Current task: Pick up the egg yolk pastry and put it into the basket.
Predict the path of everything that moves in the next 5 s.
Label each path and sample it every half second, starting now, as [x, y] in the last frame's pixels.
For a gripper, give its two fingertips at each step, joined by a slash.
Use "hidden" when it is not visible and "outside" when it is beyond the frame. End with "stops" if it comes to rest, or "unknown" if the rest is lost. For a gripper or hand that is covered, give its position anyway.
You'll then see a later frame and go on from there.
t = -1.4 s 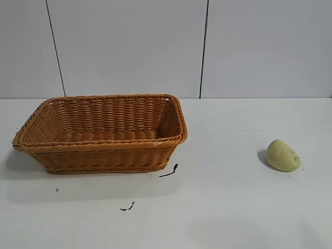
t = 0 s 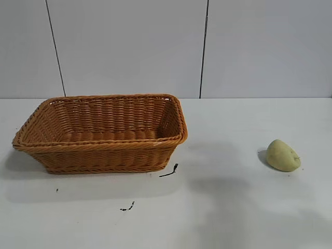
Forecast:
pale yellow egg yolk pastry: [283, 156] [283, 156] [283, 156] [283, 156] [283, 156] [284, 156] [287, 126] [290, 77] [247, 34] [170, 72] [129, 116]
black robot gripper: outside outside [294, 118]/[331, 115] [282, 126]/[329, 122] [266, 152]/[315, 149] [272, 161]/[300, 156] [282, 130]/[299, 124] [285, 81]/[303, 74] [242, 38]/[259, 29] [166, 77]/[180, 68] [120, 108]/[140, 99]

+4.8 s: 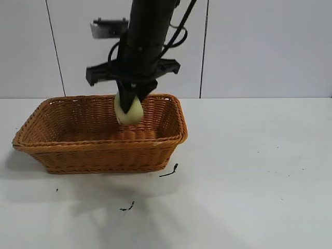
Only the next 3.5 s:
pale yellow egg yolk pastry: [129, 108] [129, 127] [129, 138] stops
black robot gripper: [126, 113]/[138, 105] [111, 100]/[142, 91] [132, 80]/[173, 72] [208, 49]/[246, 44] [253, 49]/[289, 45] [297, 50]/[330, 47] outside outside

